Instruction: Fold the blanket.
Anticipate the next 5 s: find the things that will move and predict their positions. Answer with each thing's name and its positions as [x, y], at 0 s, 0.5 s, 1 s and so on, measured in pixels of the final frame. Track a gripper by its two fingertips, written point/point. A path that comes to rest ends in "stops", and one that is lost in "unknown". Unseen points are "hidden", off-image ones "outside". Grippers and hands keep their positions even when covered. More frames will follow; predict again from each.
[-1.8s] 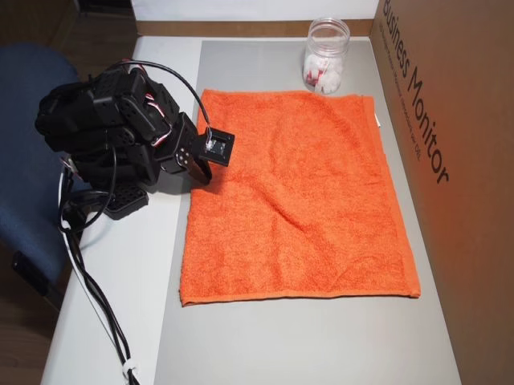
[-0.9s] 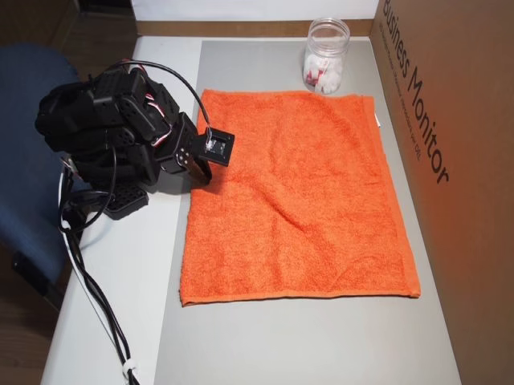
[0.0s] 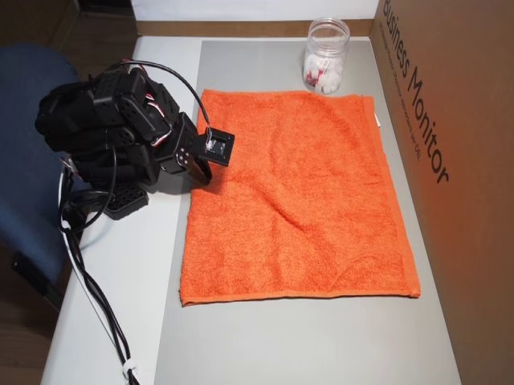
black robot gripper: [206, 184]/[210, 179] [206, 184]/[210, 179] [209, 176]/[213, 171] [211, 161]/[215, 156] [203, 147]/[207, 142] [189, 160]/[194, 156] [170, 187]/[178, 183] [161, 220]/[176, 211] [162, 245]/[183, 233] [168, 267]/[191, 254] [174, 283]/[198, 270]

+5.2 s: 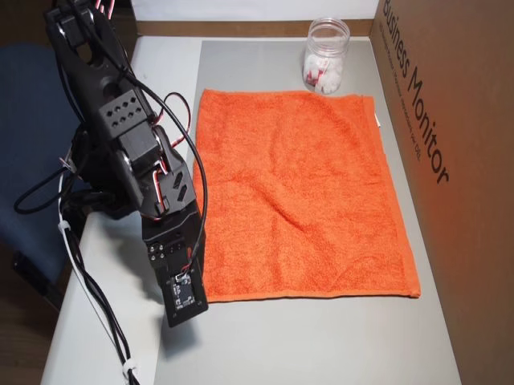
orange towel: [294, 198] [294, 198] [294, 198] [294, 198] [294, 198] [295, 197] [299, 195] [303, 194] [312, 192] [323, 184] [326, 176]
black robot gripper: [176, 287]/[200, 274] [170, 297]/[194, 285] [174, 304]/[198, 290] [187, 298]/[210, 285] [192, 296]/[201, 290] [194, 289]/[201, 284] [199, 270]/[206, 265] [214, 242]/[220, 236] [239, 200]/[245, 190] [264, 153]/[268, 142] [298, 114]/[301, 102]

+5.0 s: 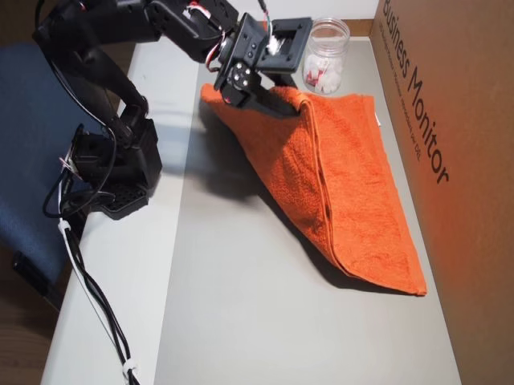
orange towel: [326, 176] [327, 166] [328, 158] [331, 152] [333, 150] [332, 151] [332, 155] [332, 157] stops
black robot gripper: [298, 114]/[301, 102] [321, 88]/[322, 76] [338, 68]/[339, 57] [354, 56]/[354, 47] [360, 50]/[358, 43] [360, 56]/[359, 50] [359, 72]/[358, 66] [358, 83]/[357, 77] [359, 89]/[356, 83] [359, 82]/[354, 76] [352, 64]/[347, 59]

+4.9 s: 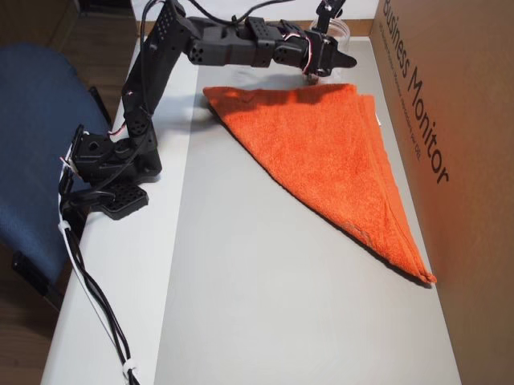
black robot gripper: [357, 63]/[352, 58] [335, 71]/[330, 63] [309, 78]/[304, 65] [282, 88]/[280, 69] [264, 95]/[264, 77] [252, 99]/[253, 86] [238, 98]/[243, 92] [214, 87]/[232, 85] [203, 96]/[221, 94] [201, 99]/[220, 97] [202, 102]/[220, 100]

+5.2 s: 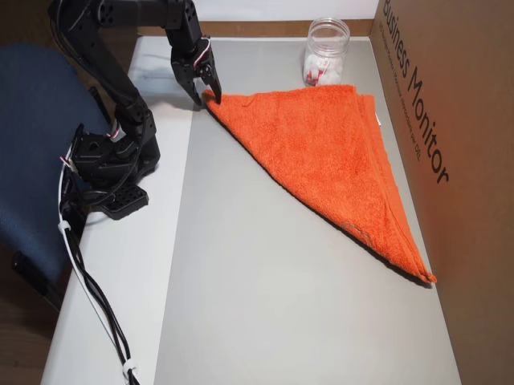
orange towel: [332, 160] [332, 160] [327, 159] [321, 158] [311, 154] [299, 148] [285, 140] [283, 134] [284, 130] [286, 134] [290, 144]
black robot gripper: [201, 105]/[219, 103] [205, 109]/[223, 107] [206, 108]/[219, 105] [206, 105]/[214, 103] [202, 90]/[208, 87] [197, 67]/[202, 63] [194, 38]/[198, 31] outside outside outside [268, 27]/[270, 18]

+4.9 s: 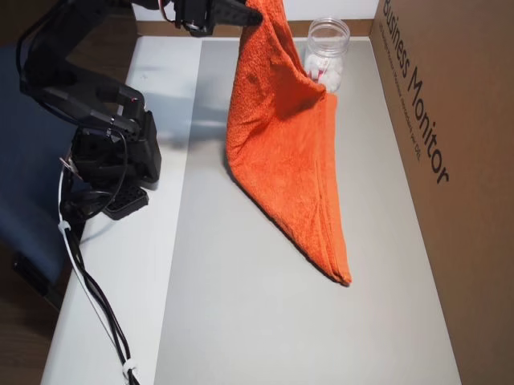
orange towel: [288, 140] [295, 163] [297, 184] [300, 188] [303, 192] [306, 197] [307, 198] stops
black robot gripper: [262, 18]/[264, 10] [292, 60]/[292, 48] [323, 135]/[321, 120] [331, 175]/[330, 161] [339, 216]/[338, 202] [347, 257]/[346, 242] [350, 262]/[350, 244] [350, 256]/[353, 228] [344, 220]/[347, 197] [336, 192]/[338, 185] [317, 155]/[319, 150]

